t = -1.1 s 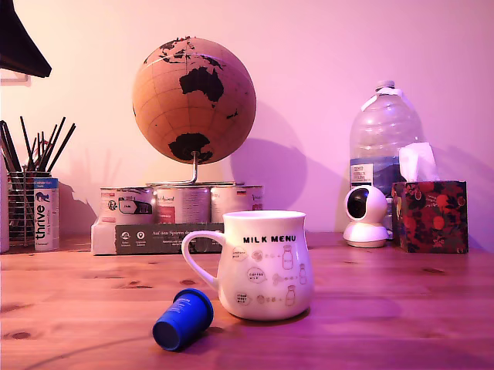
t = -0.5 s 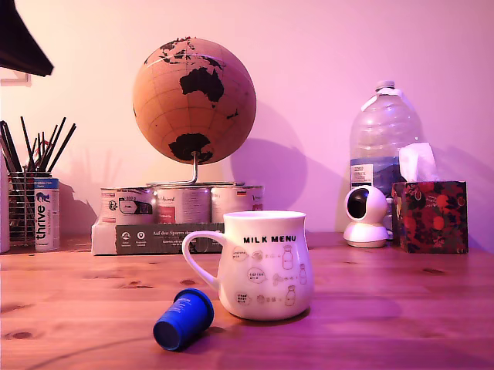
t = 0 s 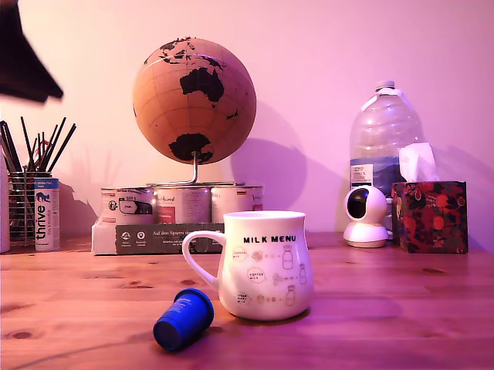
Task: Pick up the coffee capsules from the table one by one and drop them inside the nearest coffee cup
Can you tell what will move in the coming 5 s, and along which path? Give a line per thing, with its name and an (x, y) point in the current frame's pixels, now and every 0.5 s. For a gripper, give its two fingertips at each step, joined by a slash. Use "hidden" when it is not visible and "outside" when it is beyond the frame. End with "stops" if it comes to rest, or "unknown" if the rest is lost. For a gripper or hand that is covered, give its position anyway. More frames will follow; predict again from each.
blue coffee capsule: (183, 319) (183, 319) (183, 319) (183, 319) (183, 319) (183, 319) (183, 319) (183, 319) (183, 319) (178, 319) (168, 309)
gripper: (44, 91)/(56, 88) (52, 109)/(79, 95) (73, 119)/(98, 102) (61, 172)/(90, 157) (61, 197)/(89, 187) (97, 239)/(132, 231) (108, 294)/(150, 288) (137, 305)/(182, 299) (157, 318)/(203, 314) (163, 324)/(207, 321) (169, 333)/(190, 330)

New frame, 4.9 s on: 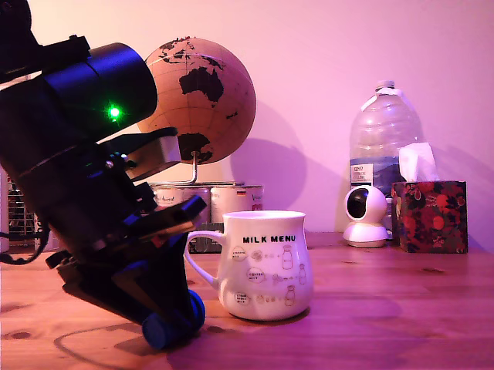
blue coffee capsule: (174, 319) (147, 270) (157, 218) (194, 183) (237, 174) (262, 186) (264, 200) (262, 203) hidden hidden hidden
gripper: (170, 330)/(191, 329) (158, 265)/(175, 260) (160, 222)/(173, 217) (182, 191)/(196, 186) (237, 179)/(252, 175) (261, 202)/(276, 199) (261, 212)/(276, 211) (258, 215)/(273, 214) (247, 216)/(280, 215) (245, 216)/(275, 215) (259, 171)/(261, 171)

